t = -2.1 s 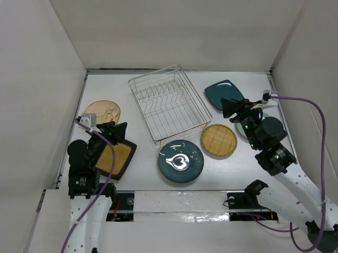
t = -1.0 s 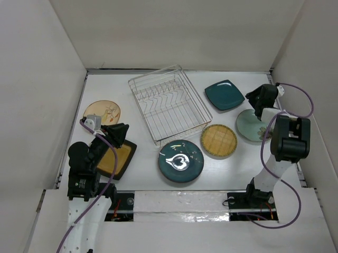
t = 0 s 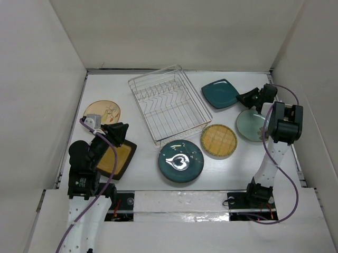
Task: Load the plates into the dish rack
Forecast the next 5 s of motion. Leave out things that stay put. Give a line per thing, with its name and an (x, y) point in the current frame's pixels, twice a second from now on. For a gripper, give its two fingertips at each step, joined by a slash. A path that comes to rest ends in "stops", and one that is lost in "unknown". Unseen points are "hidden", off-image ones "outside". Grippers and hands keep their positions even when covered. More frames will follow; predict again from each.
dark teal square plate: (221, 94) (229, 90) (215, 67) (198, 66) (187, 76) (180, 81) (183, 82) stops
robot's right gripper: (237, 98)/(238, 98) (243, 96)/(243, 96) (240, 65)/(240, 65) (213, 56)/(213, 56) (200, 68)/(200, 68) (183, 78)/(183, 78) (188, 74)/(201, 74) (202, 131)/(203, 131) (199, 162)/(208, 164) (197, 163)/(197, 163) (197, 164)/(197, 164)

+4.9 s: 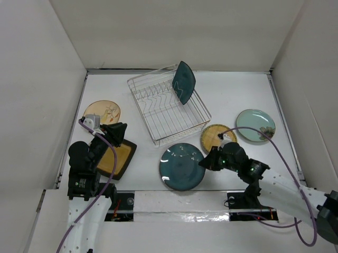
dark teal round plate: (182, 167) (166, 125) (181, 66) (173, 76) (169, 83) stops
round yellow woven plate: (219, 140) (219, 140) (219, 140) (219, 140) (219, 140) (219, 140) (219, 140) (217, 139) (234, 120) (182, 79) (165, 77)
robot's right gripper: (198, 164)/(198, 164) (185, 121)/(185, 121) (193, 65)/(193, 65) (185, 73)/(185, 73) (176, 82)/(179, 81) (198, 83)/(198, 83) (239, 133)/(248, 141) (228, 143)/(231, 147) (244, 133)/(244, 133) (206, 78)/(206, 78) (172, 66)/(172, 66)

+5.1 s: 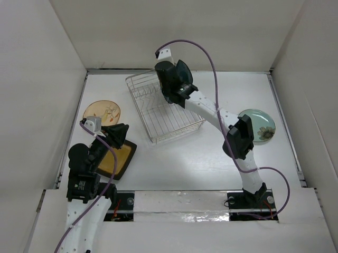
round yellow woven plate: (164, 78) (163, 84) (164, 87) stops
light green flower plate: (256, 125) (256, 125) (256, 125) (256, 125) (256, 125) (255, 124) (251, 121) (225, 95) (187, 63) (162, 70) (158, 78)
robot's right gripper: (171, 71)/(171, 71) (167, 81)/(167, 81) (162, 91)/(170, 89) (230, 92)/(230, 92) (272, 129)/(275, 139) (263, 131)/(264, 139) (258, 132)/(258, 132) (254, 113)/(254, 113) (196, 63)/(196, 63) (173, 66)/(173, 66) (166, 77)/(166, 77)

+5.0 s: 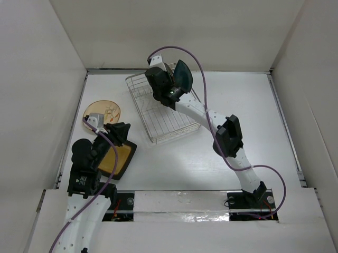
light green flower plate: (157, 79) (155, 89) (159, 88) stops
black-rimmed amber square plate: (113, 157) (113, 157) (113, 157) (113, 157) (113, 157) (112, 156) (110, 158) (114, 158) (126, 120) (147, 73) (149, 76)
robot's left gripper: (124, 122)/(129, 123) (123, 122)/(128, 122) (118, 117)/(127, 116) (109, 118)/(114, 116) (115, 113)/(121, 113) (120, 126)/(126, 128) (120, 130)/(126, 133) (110, 128)/(118, 131) (107, 128)/(116, 131) (126, 132)/(133, 135) (125, 130)/(132, 133)
robot's right gripper: (166, 78)/(166, 78) (161, 87)/(162, 87) (154, 89)/(170, 84) (127, 134)/(127, 134) (128, 170)/(138, 167) (122, 163)/(129, 165) (121, 162)/(121, 162) (129, 166)/(129, 166) (143, 120)/(143, 120) (159, 78)/(160, 78) (159, 83)/(159, 83)

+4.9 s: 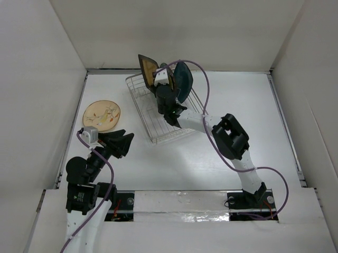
black-rimmed amber square plate: (149, 74) (148, 82) (153, 86) stops
beige bird-patterned plate: (101, 115) (101, 115) (101, 115) (101, 115) (101, 115) (101, 115) (102, 115) (104, 114) (103, 109) (115, 104) (125, 102)
robot's left gripper: (125, 130)/(132, 133) (123, 128)/(131, 131) (119, 126)/(126, 127) (123, 118)/(124, 117) (103, 125)/(109, 115) (96, 137)/(99, 128) (99, 130)/(100, 125) (99, 128)/(99, 126) (93, 122)/(94, 121) (102, 118)/(102, 117) (111, 114)/(111, 113)
robot's right gripper: (160, 80)/(160, 80) (157, 90)/(157, 90) (155, 102)/(161, 101) (156, 89)/(159, 89) (160, 101)/(167, 99) (171, 96)/(177, 95) (173, 93)/(178, 93) (172, 94)/(177, 94) (159, 100)/(168, 98) (136, 105)/(147, 100) (136, 106)/(144, 103)

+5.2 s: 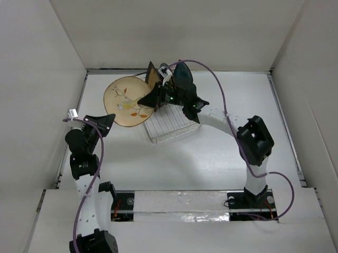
beige bird-patterned plate: (129, 101) (138, 99) (146, 86) (151, 76) (149, 77) (147, 81) (145, 83) (149, 78) (150, 74) (155, 67) (160, 59)
robot's left gripper: (113, 114)/(113, 114) (111, 118)/(122, 113) (116, 120)/(132, 119) (117, 123)/(134, 123) (117, 123)/(134, 123) (117, 123)/(133, 123) (117, 123)/(133, 123) (117, 123)/(133, 123) (117, 123)/(133, 123) (119, 122)/(134, 120) (121, 114)/(133, 108)
robot's right gripper: (138, 102)/(139, 102) (146, 101)/(148, 101) (160, 77)/(163, 77) (156, 78)/(159, 77) (154, 78)/(157, 78) (156, 81)/(159, 81) (152, 84)/(154, 83) (158, 77)/(160, 76) (158, 75)/(160, 75) (159, 75)/(161, 74) (177, 52)/(178, 53)

